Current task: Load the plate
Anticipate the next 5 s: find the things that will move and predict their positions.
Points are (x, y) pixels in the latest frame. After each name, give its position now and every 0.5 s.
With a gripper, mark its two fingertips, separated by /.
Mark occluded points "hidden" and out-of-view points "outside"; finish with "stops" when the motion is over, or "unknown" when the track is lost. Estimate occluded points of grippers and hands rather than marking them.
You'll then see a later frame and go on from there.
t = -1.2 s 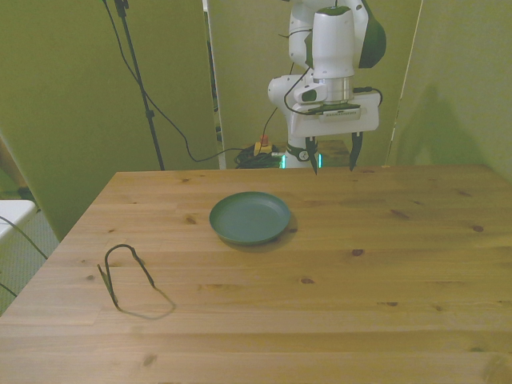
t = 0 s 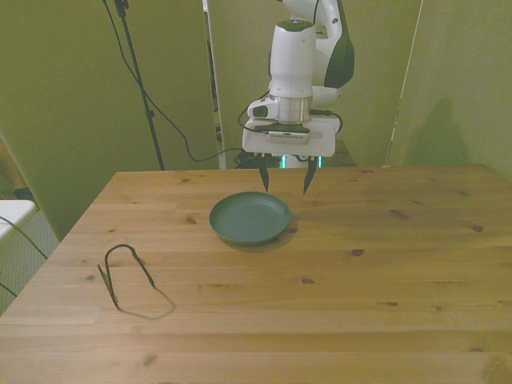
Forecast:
green plate: (250, 218) (250, 218) (247, 218) (244, 218) (241, 215) (238, 213) (249, 190) (230, 171) (202, 153) (165, 165) (129, 177)
robot gripper: (267, 191)/(304, 194) (265, 208)/(300, 213) (268, 212)/(293, 215) (272, 215)/(286, 218) (275, 219)/(280, 220) (274, 215)/(277, 216) (282, 175)/(285, 177) (262, 149)/(265, 150) (235, 128)/(238, 129) (194, 138)/(198, 140) (152, 149)/(157, 151)

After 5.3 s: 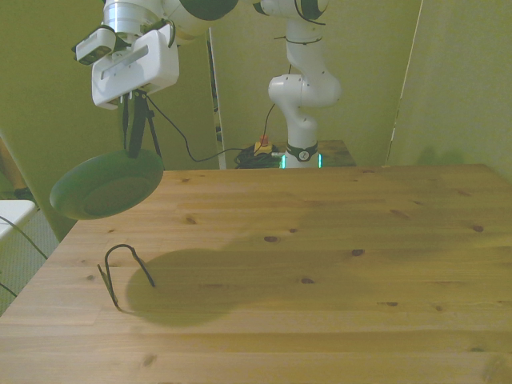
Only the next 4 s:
green plate: (106, 184) (98, 201) (95, 212) (90, 216) (82, 219) (88, 235) (94, 247) (100, 246) (112, 247)
robot gripper: (127, 155)/(133, 158) (121, 168)/(127, 170) (120, 177)/(126, 180) (116, 182)/(122, 184) (108, 184)/(113, 187) (114, 201)/(119, 203) (119, 213)/(125, 214) (116, 214)/(123, 212) (114, 217)/(126, 210)

